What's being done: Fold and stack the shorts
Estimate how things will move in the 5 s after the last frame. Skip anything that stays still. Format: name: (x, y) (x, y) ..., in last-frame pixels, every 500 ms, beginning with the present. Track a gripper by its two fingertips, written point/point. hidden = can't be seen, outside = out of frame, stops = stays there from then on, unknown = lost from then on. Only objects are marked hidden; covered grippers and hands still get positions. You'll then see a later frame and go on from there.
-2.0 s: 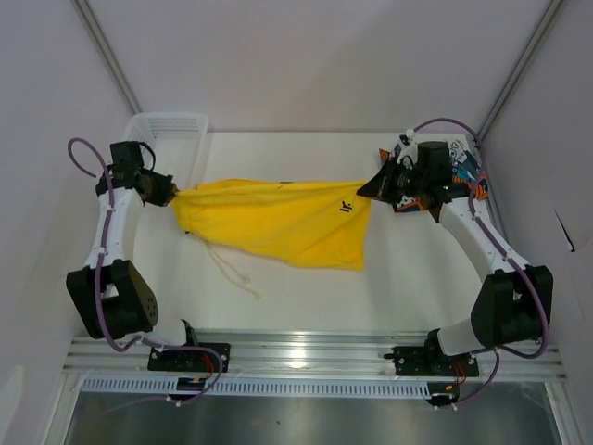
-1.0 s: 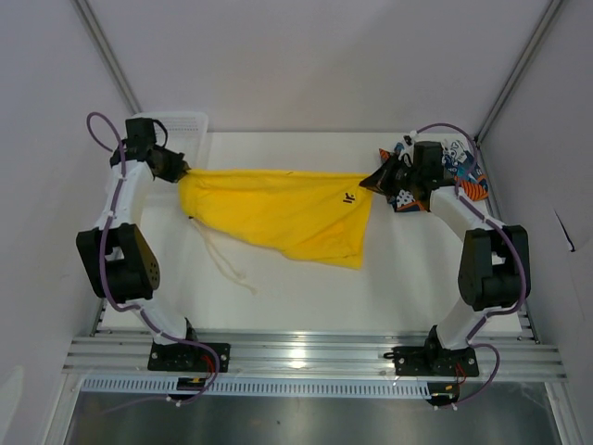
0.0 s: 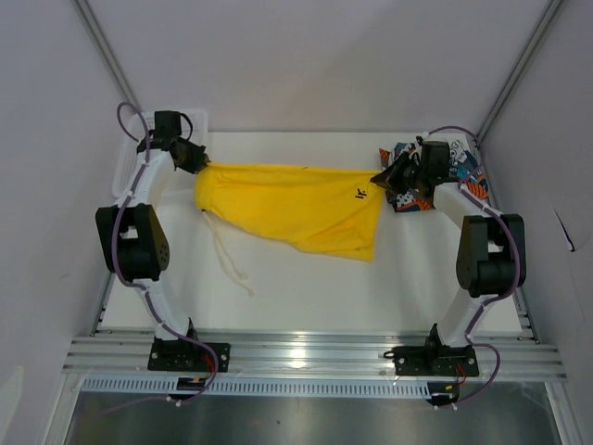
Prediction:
yellow shorts: (295, 206) (296, 203) (296, 203) (296, 204) (301, 213) (322, 258) stops
robot's left gripper: (207, 163)/(207, 163) (212, 169)/(223, 143) (206, 154)/(220, 129) (207, 185)/(224, 161) (211, 201)/(231, 179) (208, 204)/(231, 185) (223, 196)/(247, 187) (230, 199)/(248, 194) (233, 200)/(245, 196) (235, 198)/(241, 196) (238, 197)/(238, 197)
robot's right gripper: (373, 180)/(373, 180) (365, 163)/(379, 177) (363, 169)/(378, 179) (316, 203)/(325, 205) (303, 227)/(310, 228) (324, 271)/(331, 270) (370, 243)/(380, 246) (403, 247)/(413, 253) (404, 250)/(413, 255) (404, 248)/(404, 248) (407, 247)/(407, 247)

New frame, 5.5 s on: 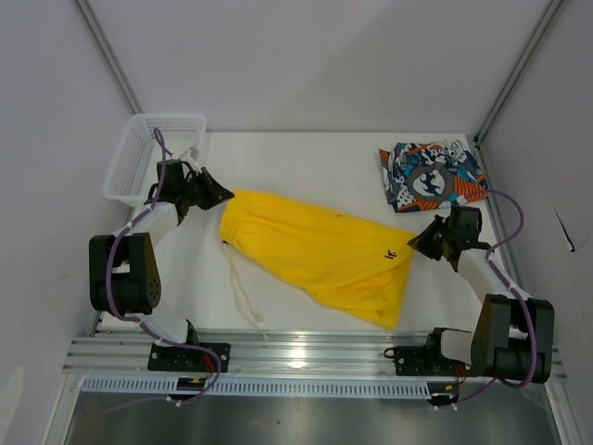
yellow shorts: (322, 254) (324, 244) (325, 238) (325, 234) (325, 234) (325, 234) (312, 230) (309, 228) stops
robot's left gripper: (232, 195)/(232, 195) (235, 182)/(235, 182) (236, 179)/(236, 178) (213, 169)/(230, 157) (273, 184)/(292, 181) (291, 208)/(308, 205) (269, 198)/(285, 193) stops
robot's right gripper: (411, 242)/(411, 242) (415, 231)/(415, 231) (410, 213)/(411, 215) (400, 206)/(413, 219) (380, 241)/(390, 248) (368, 260)/(378, 266) (363, 274)/(369, 278) (357, 273)/(365, 277) (356, 265)/(367, 270) (347, 261)/(354, 265) (343, 276)/(346, 278)

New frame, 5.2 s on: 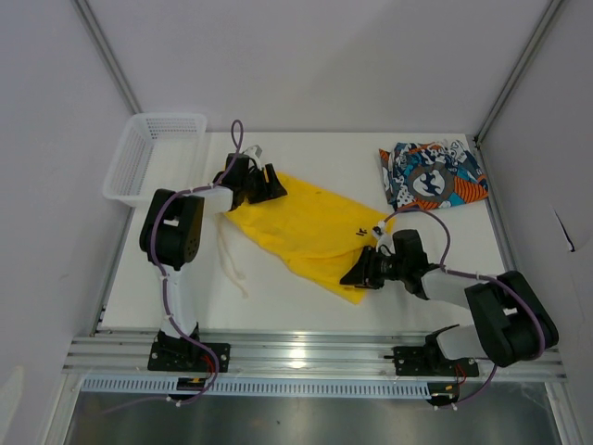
robot's right gripper: (340, 281)/(344, 282) (337, 286)/(343, 287) (335, 275)/(342, 276) (342, 266)/(343, 266) (344, 278)/(344, 278) (342, 296)/(344, 295) (342, 291)/(352, 291) (336, 289)/(345, 288) stops

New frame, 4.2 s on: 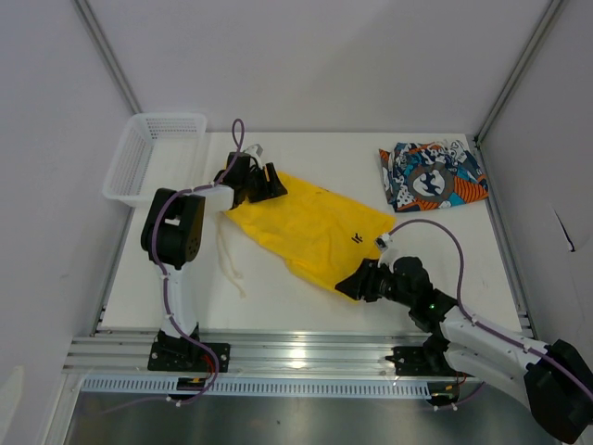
robot's left gripper: (270, 196)/(286, 192) (270, 196)/(286, 192) (270, 196)/(286, 192) (270, 196)/(286, 192) (270, 196)/(286, 192) (270, 196)/(286, 192) (270, 196)/(286, 192) (274, 198)/(290, 194) (265, 194)/(286, 188) (216, 217)/(242, 204) (200, 227)/(225, 211)
robot's right gripper: (336, 286)/(343, 285) (335, 289)/(343, 289) (336, 291)/(344, 290) (334, 289)/(342, 289) (335, 291)/(340, 292) (338, 293)/(338, 293) (349, 297)/(349, 297) (354, 302)/(361, 304) (373, 256)/(393, 265) (373, 247)/(394, 255) (375, 229)/(381, 231)

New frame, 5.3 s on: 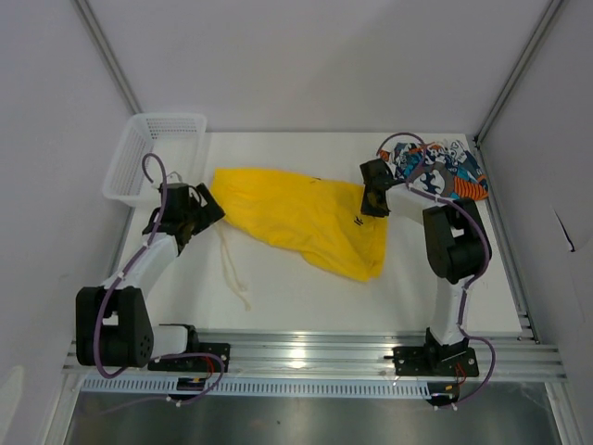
yellow shorts: (306, 217) (304, 212) (304, 212) (305, 214) (316, 230) (327, 243) (327, 243) (327, 241) (327, 239) stops
robot's left gripper: (196, 227)/(220, 210) (195, 226)/(219, 209) (200, 216)/(223, 200) (207, 215)/(227, 201) (197, 224)/(219, 208) (208, 258)/(229, 241) (213, 250)/(232, 236) (226, 241)/(233, 234) (230, 228)/(232, 227) (231, 218)/(232, 218) (237, 225)/(237, 224)
robot's right gripper: (369, 213)/(374, 213) (366, 185)/(386, 189) (316, 198)/(330, 199) (295, 232)/(302, 234) (314, 253)/(320, 253) (314, 251)/(327, 251) (256, 257)/(262, 256) (236, 257)/(237, 257) (233, 260)/(233, 260) (231, 254)/(231, 254) (229, 248)/(229, 248)

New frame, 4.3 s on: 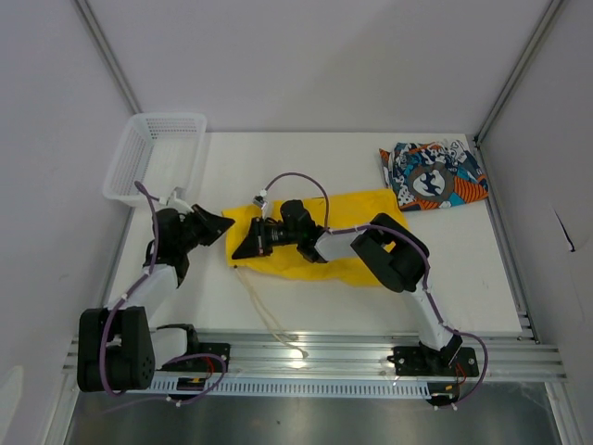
yellow shorts: (327, 238) (330, 237) (332, 237) (338, 237) (347, 243) (353, 247) stops
robot's left gripper: (231, 221)/(232, 220) (235, 223)/(236, 223) (238, 224)/(238, 224) (231, 225)/(242, 212) (228, 238)/(243, 226) (244, 246)/(260, 237) (244, 241)/(260, 231) (249, 230)/(264, 221) (256, 230)/(268, 224) (257, 237)/(269, 232) (259, 243)/(264, 238)
robot's right gripper: (233, 257)/(233, 257) (227, 246)/(227, 246) (238, 251)/(238, 251) (242, 251)/(242, 251) (260, 271)/(260, 271) (264, 253)/(265, 252) (269, 258)/(269, 258) (269, 258)/(269, 258) (271, 257)/(271, 257) stops

